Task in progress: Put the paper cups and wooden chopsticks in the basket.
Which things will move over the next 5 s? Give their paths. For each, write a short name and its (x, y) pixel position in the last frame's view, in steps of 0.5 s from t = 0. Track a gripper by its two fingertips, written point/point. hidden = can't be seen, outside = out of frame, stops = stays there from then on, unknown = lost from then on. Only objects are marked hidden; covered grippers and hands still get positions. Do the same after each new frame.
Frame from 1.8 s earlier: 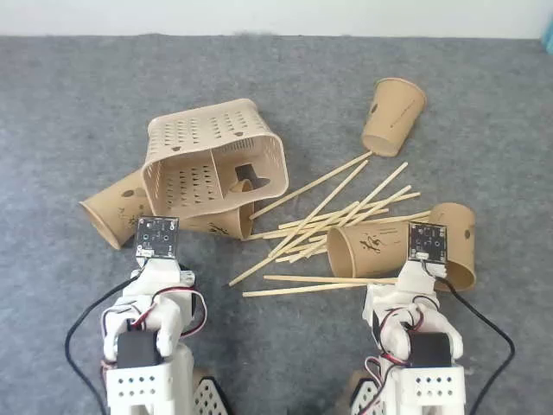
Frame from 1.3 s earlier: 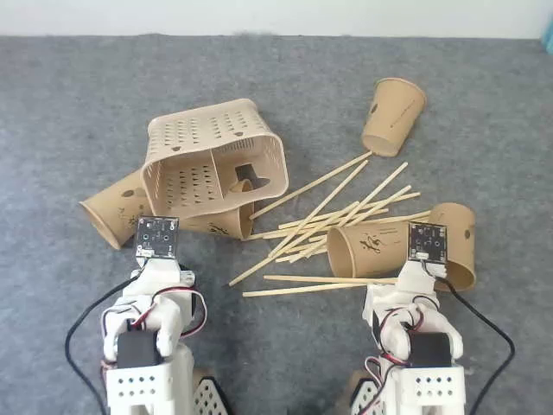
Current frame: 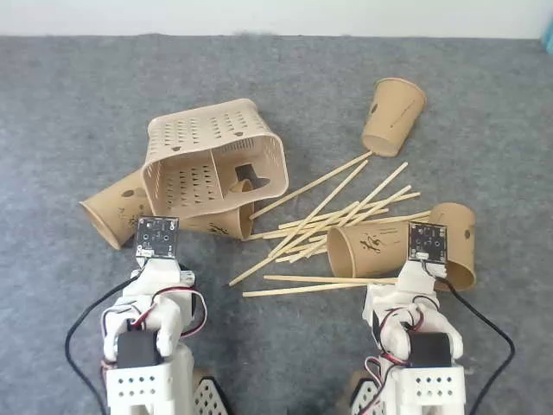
beige plastic basket: (215, 159) (215, 159) (215, 159) (215, 159) (215, 159) (222, 154) (230, 121) (274, 115) (286, 121) (274, 123) (275, 128)
wooden chopstick: (321, 288) (323, 280) (324, 297) (324, 302) stops
wooden chopstick: (342, 280) (343, 269) (340, 259) (334, 279) (340, 290) stops
left gripper: (166, 278)/(175, 278) (160, 262)/(175, 258) (141, 236)/(157, 232) (128, 206)/(152, 199) (138, 184)/(167, 176) (154, 174)/(170, 168) (162, 133)/(172, 129) (207, 112)/(217, 111) (219, 106)/(228, 107) (210, 115)/(219, 116) (206, 118)/(216, 119)
right gripper: (399, 285)/(408, 286) (414, 265)/(424, 267) (416, 242)/(426, 241) (425, 247)/(436, 245) (444, 259)/(457, 256) stops

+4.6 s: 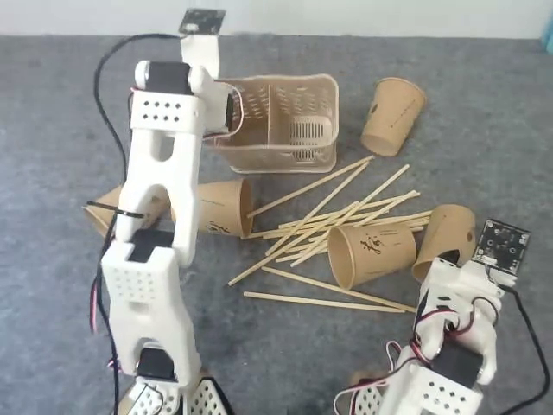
brown paper cup: (446, 247) (446, 247) (446, 247) (448, 248) (451, 249) (455, 251) (455, 259) (452, 242) stops
left gripper: (207, 118)/(217, 118) (206, 118)/(215, 119) (196, 112)/(237, 113) (183, 134)/(238, 135) (169, 176)/(225, 176) (156, 218)/(213, 218) (164, 237)/(216, 225) stops
right gripper: (442, 256)/(456, 252) (442, 256)/(456, 252) (442, 256)/(456, 252) (443, 259)/(460, 255) (445, 264)/(467, 260) (448, 269)/(473, 265) (448, 275)/(508, 271) (454, 280)/(506, 267) (451, 268)/(496, 261) (452, 265)/(478, 264) (464, 256)/(476, 256)

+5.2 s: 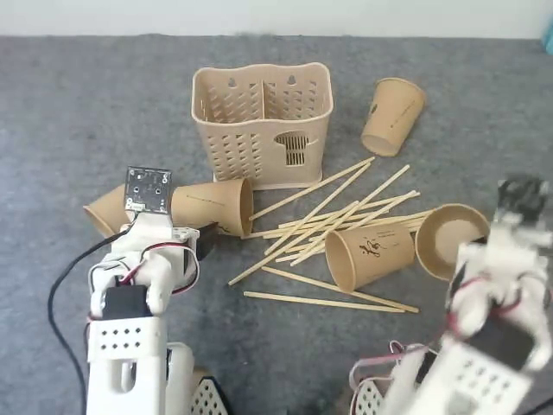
brown paper cup: (128, 208) (128, 208) (128, 208) (128, 208) (128, 208) (128, 208) (128, 208) (128, 208) (127, 205) (127, 201) (130, 184)
brown paper cup: (453, 242) (426, 183) (363, 78) (296, 64) (295, 84) (294, 104) stops
left gripper: (164, 235)/(217, 223) (158, 235)/(212, 222) (158, 235)/(211, 220) (158, 235)/(211, 220) (158, 235)/(211, 220) (153, 235)/(204, 219) (125, 232)/(171, 210) (100, 228)/(130, 207) (105, 217)/(131, 198) (111, 206)/(131, 190) (118, 185)/(135, 170)
right gripper: (471, 249)/(481, 248) (455, 182)/(465, 185) (396, 97)/(406, 99) (326, 76)/(336, 76) (322, 88)/(334, 88) (335, 103)/(355, 104) (393, 164)/(413, 164) (396, 229)/(415, 230) (404, 234)/(423, 235) (413, 238)/(432, 240) (420, 242)/(439, 245)

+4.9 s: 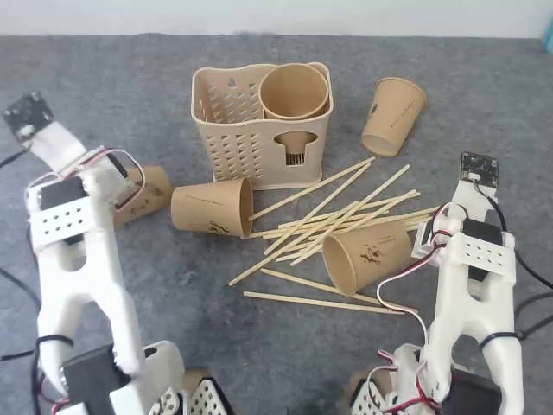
brown paper cup: (126, 198) (147, 129) (169, 60) (203, 29) (258, 54) (283, 74) (289, 90) (293, 100) stops
brown paper cup: (365, 258) (365, 258) (365, 258) (365, 258) (365, 258) (365, 258) (365, 258) (365, 258) (365, 258) (375, 252) (399, 239)
left gripper: (115, 197)/(131, 183) (131, 135)/(151, 117) (147, 73)/(171, 50) (182, 43)/(207, 22) (245, 59)/(268, 49) (272, 68)/(305, 69) (276, 71)/(327, 83) (224, 80)/(280, 80) (147, 159)/(189, 151) (143, 225)/(176, 219) (144, 232)/(179, 226)
right gripper: (420, 242)/(439, 245) (420, 242)/(439, 245) (420, 242)/(439, 245) (420, 242)/(439, 245) (420, 242)/(439, 245) (420, 243)/(439, 245) (419, 244)/(438, 247) (415, 249)/(434, 250) (383, 258)/(404, 254) (369, 255)/(389, 248) (407, 236)/(421, 235)

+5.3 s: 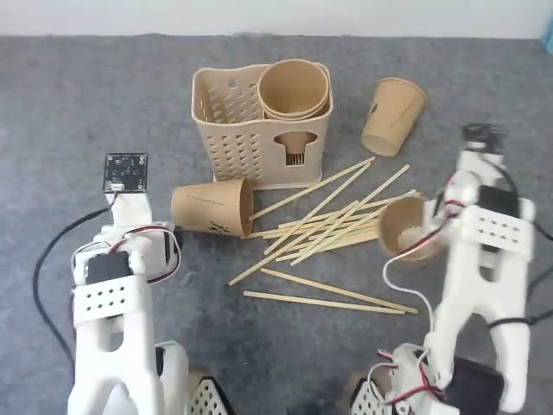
brown paper cup: (413, 231) (437, 209) (433, 154) (340, 81) (278, 50) (289, 76) (293, 96) stops
left gripper: (145, 235)/(181, 231) (145, 235)/(181, 231) (145, 235)/(181, 231) (146, 235)/(181, 230) (146, 235)/(181, 230) (146, 233)/(181, 227) (146, 233)/(181, 228) (144, 231)/(179, 225) (169, 223)/(207, 222) (201, 219)/(238, 223) (211, 212)/(242, 215)
right gripper: (429, 224)/(440, 227) (460, 201)/(470, 204) (459, 153)/(469, 156) (370, 94)/(381, 96) (308, 66)/(318, 67) (315, 82)/(327, 84) (363, 83)/(380, 85) (432, 203)/(448, 208) (429, 258)/(445, 263) (425, 266)/(442, 271) (425, 266)/(442, 271)

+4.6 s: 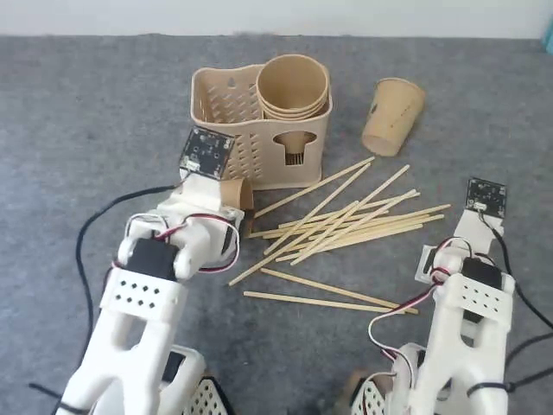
brown paper cup: (213, 208) (212, 208) (207, 211) (173, 206) (145, 181) (161, 119) (239, 38) (284, 47) (292, 84) (292, 92) (292, 92)
left gripper: (207, 218)/(245, 224) (212, 210)/(242, 213) (199, 213)/(210, 214) (154, 213)/(164, 211) (128, 200)/(138, 196) (131, 145)/(140, 140) (197, 61)/(207, 55) (248, 57)/(258, 53) (255, 72)/(277, 67) (185, 87)/(215, 82) (146, 143)/(180, 136)
right gripper: (425, 266)/(442, 271) (425, 266)/(442, 271) (424, 268)/(441, 272) (424, 268)/(441, 272) (424, 268)/(441, 272) (424, 268)/(441, 272) (424, 268)/(441, 272) (424, 268)/(441, 272) (424, 268)/(441, 272) (427, 269)/(443, 273) (446, 234)/(463, 239)

